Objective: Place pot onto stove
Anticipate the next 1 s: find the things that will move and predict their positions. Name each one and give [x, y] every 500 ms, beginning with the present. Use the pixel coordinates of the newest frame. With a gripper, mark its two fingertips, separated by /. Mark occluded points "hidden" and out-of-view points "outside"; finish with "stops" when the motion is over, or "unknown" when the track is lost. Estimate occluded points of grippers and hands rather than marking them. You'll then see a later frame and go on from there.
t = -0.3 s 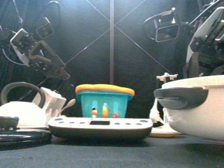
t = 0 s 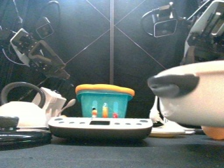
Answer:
cream pot with gray handles: [195, 93] [126, 66] [105, 83]
left gripper: [69, 76]/[65, 66] [67, 67]/[62, 55] [66, 69]/[61, 57]
right gripper: [193, 79]/[189, 77] [154, 67]/[149, 63] [130, 80]/[126, 76]

